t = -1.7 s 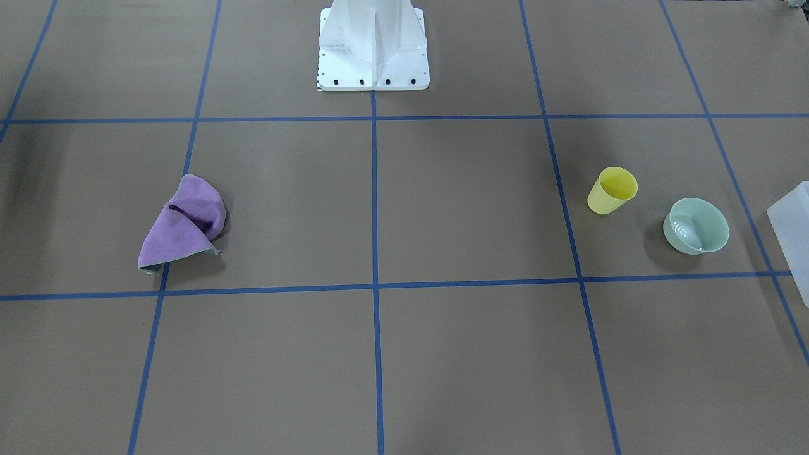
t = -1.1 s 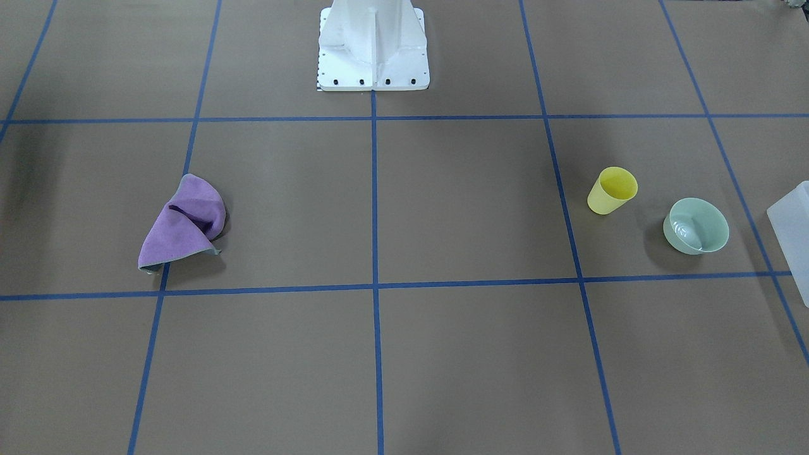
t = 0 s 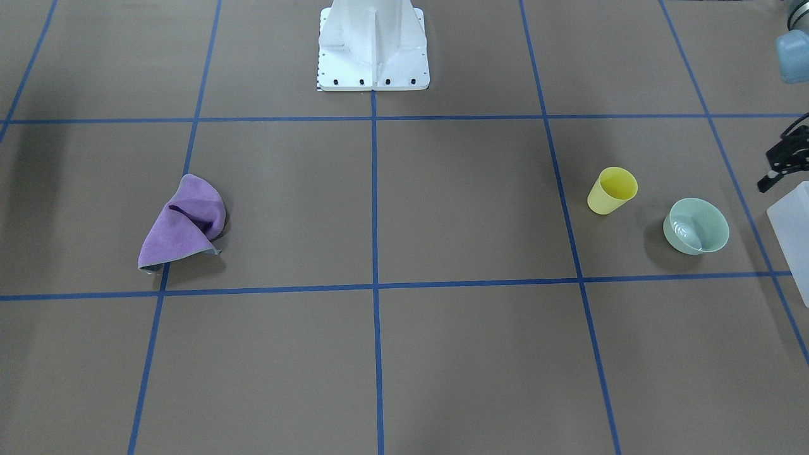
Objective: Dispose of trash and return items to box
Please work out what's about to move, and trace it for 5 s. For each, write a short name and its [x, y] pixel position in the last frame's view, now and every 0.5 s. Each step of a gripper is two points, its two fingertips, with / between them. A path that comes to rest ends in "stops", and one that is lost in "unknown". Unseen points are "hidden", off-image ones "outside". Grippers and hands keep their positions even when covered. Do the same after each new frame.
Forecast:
yellow cup: [612, 191] [612, 191] [610, 188] [609, 185] [607, 183] [681, 186] [762, 191] hidden hidden hidden hidden
robot's left gripper: [804, 209]/[752, 189] [689, 201]/[649, 185] [655, 197]/[621, 183] [638, 191]/[624, 185] [626, 184]/[625, 184] [687, 188]/[686, 188] outside outside outside outside outside
robot's right gripper: outside outside outside outside outside outside [26, 230]/outside [113, 236]/[65, 238] [183, 237]/[134, 236] [211, 221]/[163, 219] [204, 183]/[151, 180]

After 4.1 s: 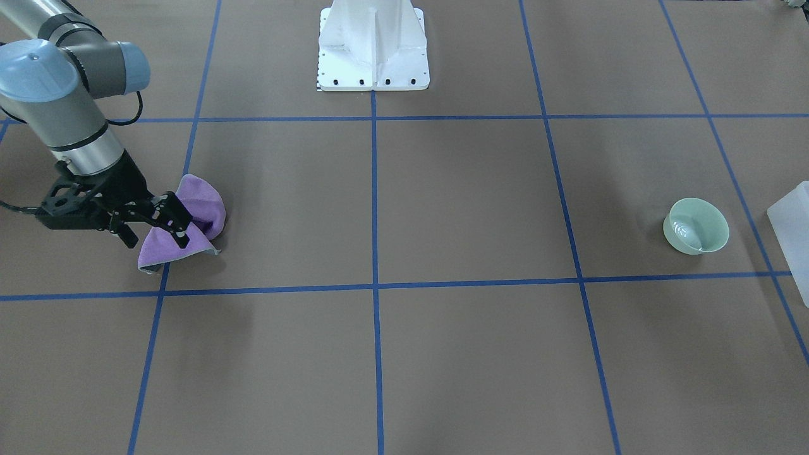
purple cloth: [185, 225] [185, 225] [184, 225] [183, 224] [182, 223] [168, 228] hidden hidden hidden hidden hidden
robot's left gripper: outside outside outside outside outside outside outside outside/[775, 274] [805, 290]/[756, 276] stops
robot's right gripper: [188, 235]/[140, 234] [211, 217]/[163, 215] [204, 184]/[151, 181] [214, 203]/[164, 204] [176, 207]/[162, 207] [129, 208]/[127, 208] [42, 208]/[40, 208] outside outside outside outside

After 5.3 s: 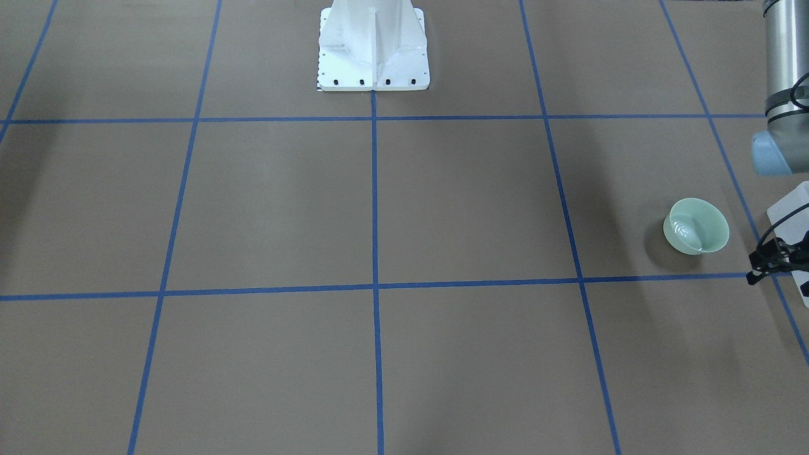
mint green bowl: [695, 226] [695, 226] [695, 226] [695, 226] [714, 228] [735, 230] hidden hidden hidden hidden hidden
robot's left gripper: [800, 293]/[750, 281] [770, 274]/[727, 261] [755, 250]/[716, 235] [730, 243]/[703, 232] [711, 239]/[709, 238] [748, 240]/[747, 240] outside outside outside outside outside

